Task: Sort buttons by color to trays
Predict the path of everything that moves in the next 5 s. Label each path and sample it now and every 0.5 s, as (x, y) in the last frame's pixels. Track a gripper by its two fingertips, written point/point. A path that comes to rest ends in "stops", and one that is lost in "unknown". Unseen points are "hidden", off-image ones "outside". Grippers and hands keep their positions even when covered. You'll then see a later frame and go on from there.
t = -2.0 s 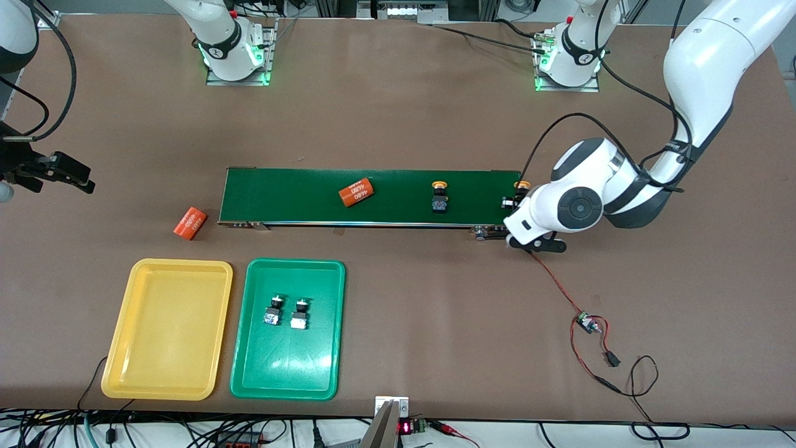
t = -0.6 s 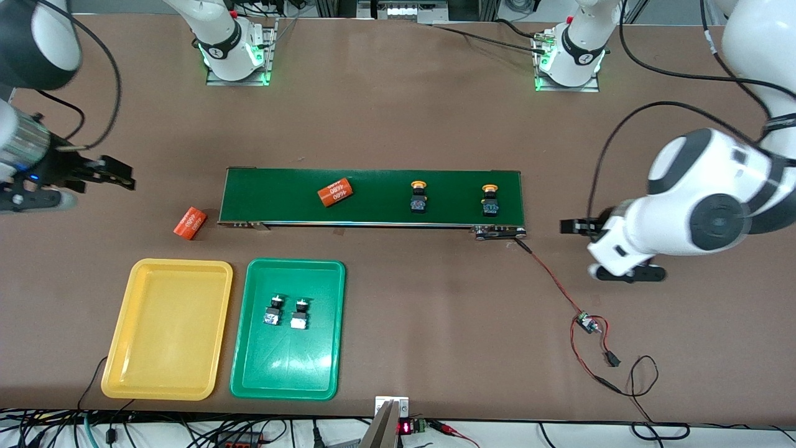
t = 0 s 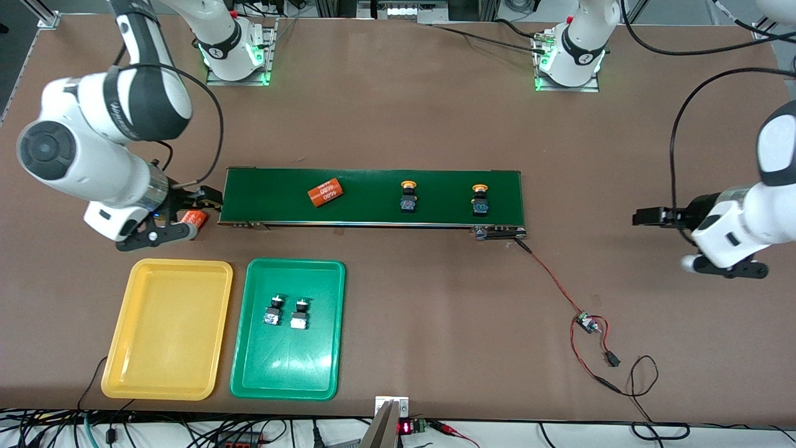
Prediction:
orange cylinder: (325, 192) (317, 192) (310, 192) (303, 192) (295, 192) (288, 192) (281, 192) (273, 193) (267, 195) (260, 195) (253, 195)
yellow-capped push button: (408, 197) (400, 197) (393, 196) (386, 196) hidden hidden hidden hidden hidden (260, 257) (198, 275)
yellow-capped push button: (480, 199) (473, 199) (465, 199) (458, 199) (451, 199) (444, 199) (436, 199) (428, 199) (420, 199) (412, 199) (405, 199)
robot's left gripper: (634, 220)/(675, 224) (659, 193)/(705, 196) (665, 176)/(713, 177) (659, 175)/(707, 177) (658, 173)/(706, 175) (643, 171)/(691, 175) stops
robot's right gripper: (176, 218)/(216, 209) (218, 216)/(257, 211) (287, 202)/(324, 194) (325, 195)/(360, 192) (338, 193)/(373, 193) (343, 196)/(378, 198) (343, 198)/(376, 201) (355, 203)/(370, 206) (331, 224)/(346, 229) (243, 266)/(257, 273) (183, 286)/(198, 290)

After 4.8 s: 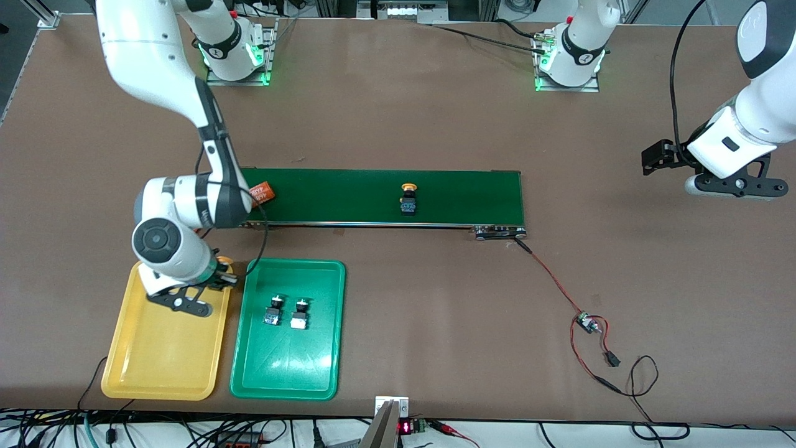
orange cylinder: (256, 195) (249, 195) (241, 197) (234, 198) (228, 198) hidden (193, 199) stops
yellow-capped push button: (220, 270) (170, 281) (165, 287) (160, 292) stops
yellow-capped push button: (408, 199) (400, 199) (392, 198) (384, 198) (376, 198) (368, 198) (362, 198) hidden hidden hidden hidden
robot's right gripper: (207, 278)/(222, 283) (165, 295)/(182, 298) (147, 294)/(164, 296) (146, 296)/(180, 301) (176, 263)/(216, 264) (258, 227)/(297, 229) (298, 205)/(336, 206) (321, 196)/(357, 196) (321, 198)/(355, 199) (321, 202)/(348, 203) (323, 208)/(338, 210)

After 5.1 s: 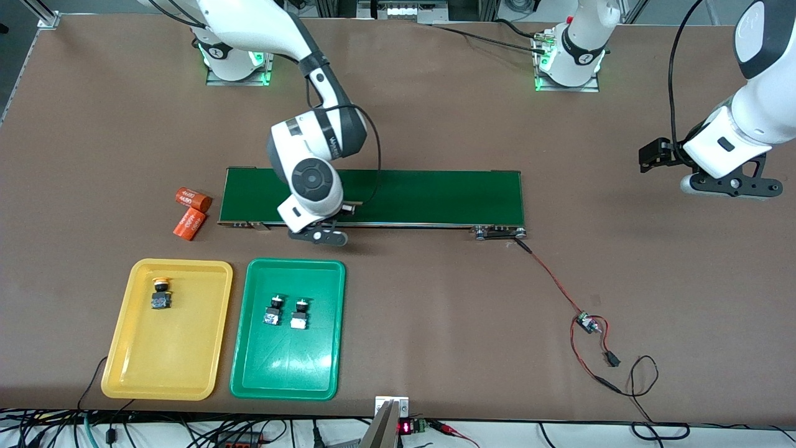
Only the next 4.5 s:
yellow-capped push button: hidden (260, 252) (236, 268) (212, 285) (193, 299) stops
robot's left gripper: (642, 169)/(690, 173) (642, 169)/(691, 173) (649, 168)/(699, 173) (656, 162)/(708, 166) stops
robot's right gripper: (320, 211)/(335, 214) (244, 258)/(260, 263) (197, 289)/(213, 292) (178, 301)/(195, 301) (179, 298)/(196, 298) (170, 304)/(207, 304) (139, 275)/(182, 276) (79, 247)/(123, 250) (22, 179)/(69, 183) (16, 148)/(65, 153)

